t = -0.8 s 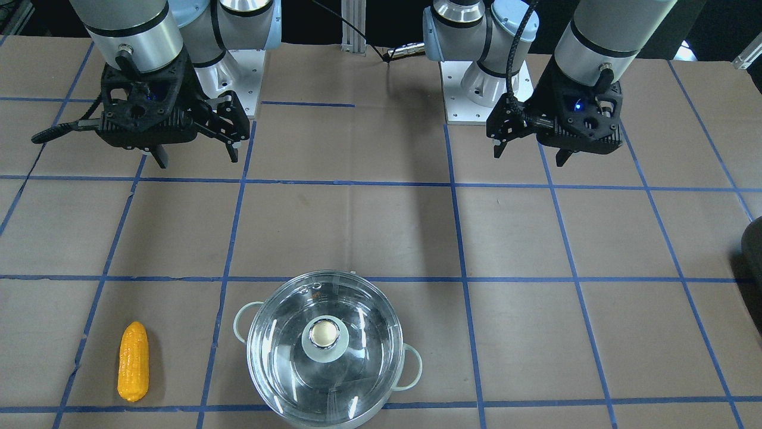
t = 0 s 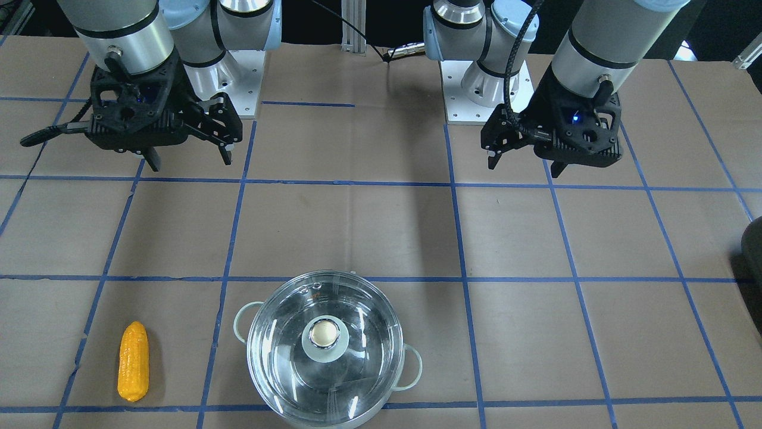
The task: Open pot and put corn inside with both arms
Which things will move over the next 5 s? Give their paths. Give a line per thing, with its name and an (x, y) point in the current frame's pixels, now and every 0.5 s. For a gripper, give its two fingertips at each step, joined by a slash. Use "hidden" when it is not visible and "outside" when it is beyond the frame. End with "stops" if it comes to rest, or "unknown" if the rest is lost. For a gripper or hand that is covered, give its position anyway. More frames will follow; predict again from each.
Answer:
yellow corn cob: (133, 361) (133, 361) (133, 361) (132, 360) (124, 357) (168, 330) (224, 297) (273, 313) (317, 363) stops
glass pot lid: (325, 347) (325, 347) (325, 347) (325, 347) (325, 347) (378, 348) (442, 350) (494, 349) (537, 347) stops
robot's left gripper: (539, 186)/(481, 178) (434, 285)/(374, 277) (376, 325)/(317, 320) (351, 330)/(294, 326) (353, 336)/(297, 334) (343, 337)/(311, 336) (412, 340)/(378, 340) (557, 342)/(528, 347) (563, 343)/(539, 348) (576, 339)/(543, 343) (594, 324)/(545, 330)
robot's right gripper: (200, 166)/(133, 173) (107, 239)/(39, 250) (137, 327)/(81, 339) (156, 350)/(115, 360) (137, 352)/(115, 357) (134, 275)/(111, 280) (218, 246)/(194, 249) (320, 327)/(298, 329) (333, 360)/(313, 361) (337, 338)/(289, 340) (272, 237)/(212, 239)

